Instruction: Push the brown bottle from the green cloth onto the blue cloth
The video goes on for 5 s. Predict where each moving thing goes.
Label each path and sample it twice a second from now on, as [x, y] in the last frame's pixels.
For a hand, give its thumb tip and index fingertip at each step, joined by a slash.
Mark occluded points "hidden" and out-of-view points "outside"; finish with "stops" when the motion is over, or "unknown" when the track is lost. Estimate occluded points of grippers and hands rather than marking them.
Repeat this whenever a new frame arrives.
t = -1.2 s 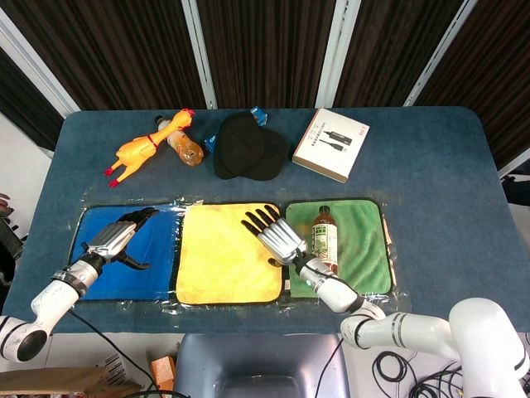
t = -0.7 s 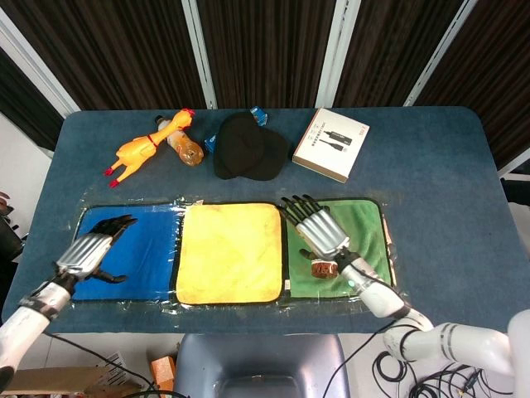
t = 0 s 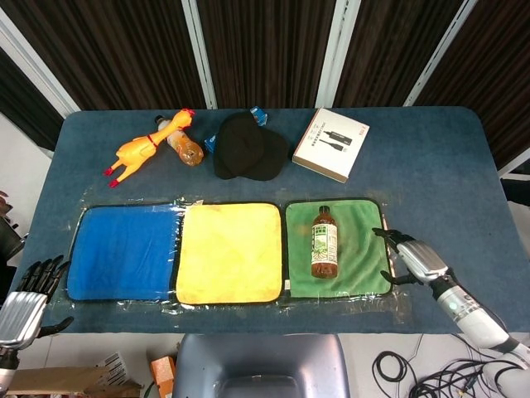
brown tea bottle: [325, 244] [325, 244] [324, 244] [318, 244] [301, 244] [281, 244] [258, 244] [234, 244] [211, 244] [185, 244] [157, 244]
left robot hand: [73, 318]/[70, 263] [80, 322]/[79, 267] [80, 324]/[80, 268] [79, 323]/[79, 266] [78, 323]/[78, 266] [76, 321]/[75, 264] [72, 319]/[70, 262] [66, 319]/[64, 262] [61, 320]/[57, 263] [55, 321]/[49, 263] [47, 321]/[39, 262]
right robot hand: [381, 272]/[373, 231] [366, 269]/[357, 238] [351, 258]/[340, 234] [340, 253]/[329, 231] [323, 251]/[312, 230] [301, 250]/[292, 228] [277, 250]/[269, 227] [252, 252]/[245, 229] [228, 256]/[223, 233] [202, 260]/[197, 235] [180, 267]/[175, 240]

